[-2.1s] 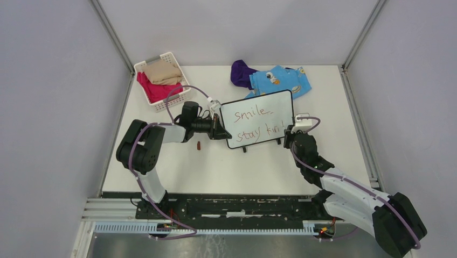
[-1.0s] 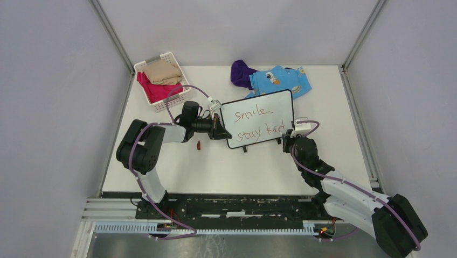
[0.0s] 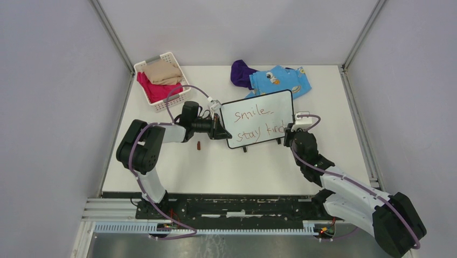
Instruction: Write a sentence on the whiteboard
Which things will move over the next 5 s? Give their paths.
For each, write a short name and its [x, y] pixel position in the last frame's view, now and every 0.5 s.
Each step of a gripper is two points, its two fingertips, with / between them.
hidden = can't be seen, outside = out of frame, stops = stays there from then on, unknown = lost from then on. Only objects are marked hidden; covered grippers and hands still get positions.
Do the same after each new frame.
white marker: [288, 132] [282, 134] [279, 134] [278, 132] [279, 132] [279, 132] [286, 132] [294, 134] [295, 139] [295, 138] [298, 137]
robot's right gripper: [286, 128]/[288, 128] [282, 127]/[284, 127] [275, 130]/[276, 130] [276, 127]/[278, 126] [276, 127]/[278, 127] [277, 128]/[279, 127] [280, 124]/[282, 124] [294, 128]/[296, 128] [291, 135]/[293, 135] [294, 134]/[296, 134] [297, 133]/[299, 133]

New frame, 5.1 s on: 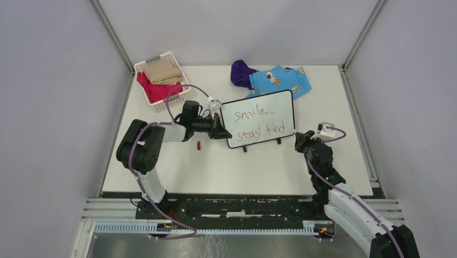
robot's left gripper: [231, 136]/[232, 136] [231, 136]/[232, 136] [231, 136]/[232, 136] [231, 136]/[232, 136] [231, 135]/[232, 136] [231, 135]/[232, 136] [231, 135]/[232, 136] [232, 134]/[232, 135] [229, 131]/[232, 134] [213, 129]/[226, 136] [175, 111]/[195, 110]
robot's right gripper: [297, 133]/[298, 133] [294, 131]/[295, 131] [294, 133]/[295, 134] [293, 134]/[295, 135] [293, 134]/[295, 134] [293, 134]/[295, 134] [295, 134]/[296, 134] [297, 132]/[299, 132] [296, 132]/[298, 132] [295, 131]/[297, 131] [294, 123]/[295, 122]

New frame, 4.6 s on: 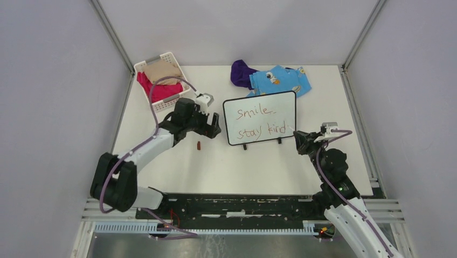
white marker: [298, 136] [292, 131] [281, 132] [278, 140] [281, 144] [281, 144] [281, 144] [282, 144] [282, 144] [282, 144] [289, 143]
robot's left gripper: [204, 123]/[220, 130] [172, 114]/[192, 110] [182, 128]/[200, 125] [188, 136]/[204, 134] [192, 138]/[203, 137] [194, 142]/[202, 141] [195, 143]/[202, 143] [195, 144]/[202, 144] [196, 147]/[200, 147] [196, 148]/[198, 148] [218, 159]/[220, 160]
robot's right gripper: [295, 131]/[296, 131] [292, 122]/[294, 121] [274, 125]/[276, 124] [274, 135]/[276, 134] [278, 139]/[279, 138] [278, 139]/[280, 138] [278, 139]/[280, 139] [279, 139]/[281, 138] [279, 139]/[281, 138] [279, 139]/[281, 138] [288, 136]/[290, 135]

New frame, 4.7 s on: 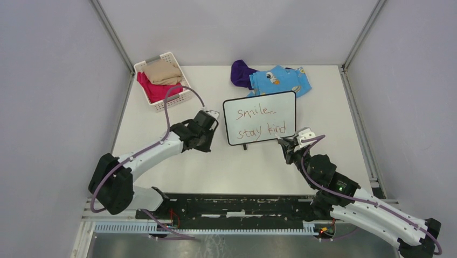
white marker: [282, 144] [294, 142] [302, 142] [303, 143] [302, 143] [298, 143] [295, 144] stops
robot's left gripper: [206, 147]/[208, 148] [222, 162]/[223, 164] [220, 165]/[220, 167] [219, 167]/[219, 169] [220, 164]/[219, 169] [215, 139]/[220, 160] [206, 139]/[222, 141] [215, 169]/[229, 159] [215, 169]/[226, 159] stops
robot's right gripper: [280, 139]/[282, 138] [296, 133]/[298, 132] [300, 135]/[302, 134] [299, 136]/[302, 135] [299, 136]/[302, 136] [299, 136]/[301, 136] [293, 138]/[295, 137] [287, 139]/[289, 138] stops

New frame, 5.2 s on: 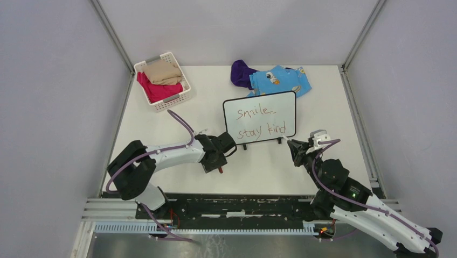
white marker: [292, 146] [293, 146] [293, 146] [293, 146] [293, 146] [293, 146] [292, 146] [279, 127] [268, 107] [266, 106] [257, 119]
red marker cap: [220, 169] [220, 169] [220, 169] [220, 169] [219, 169] [219, 170] [215, 162] [207, 115] [199, 79] [194, 67] [197, 62]
robot's left gripper: [211, 169]/[221, 164] [216, 170]/[223, 167] [217, 170]/[223, 168] [216, 170]/[223, 167] [215, 168]/[220, 166] [216, 169]/[218, 168] [213, 159]/[215, 158] [200, 102]/[202, 101] [193, 73]/[195, 72] [191, 63]/[192, 63] [197, 59]/[197, 59]
robot's right gripper: [288, 141]/[290, 140] [290, 140]/[292, 140] [290, 140]/[292, 140] [290, 140]/[292, 140] [290, 140]/[292, 140] [289, 141]/[291, 140] [288, 141]/[290, 140] [277, 124]/[279, 123] [264, 95]/[266, 94] [258, 95]/[260, 94] [257, 107]/[259, 105]

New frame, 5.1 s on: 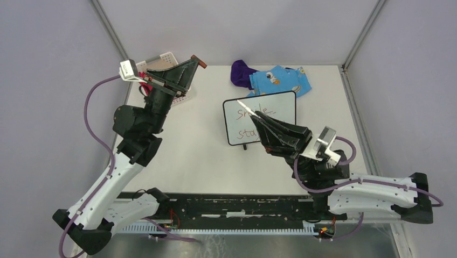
white marker: [253, 124] [247, 120] [248, 117] [248, 116] [249, 115] stops
red marker cap: [199, 61] [210, 62] [218, 68] [225, 74] [231, 80] [231, 81] [231, 81] [231, 80] [233, 81] [234, 82] [238, 84]
robot's left gripper: [198, 58]/[198, 58] [209, 59]/[209, 58] [218, 65]/[217, 64] [225, 71]/[224, 71] [231, 76]/[230, 75] [231, 77]/[231, 76] [231, 77]/[230, 76] [230, 76]/[230, 75] [232, 77]/[231, 77] [235, 79]/[234, 79] [238, 81]/[238, 81]
robot's right gripper: [254, 114]/[255, 112] [247, 111]/[249, 109] [247, 108]/[249, 106] [248, 107]/[251, 105] [250, 106]/[252, 104] [252, 105]/[254, 103] stops

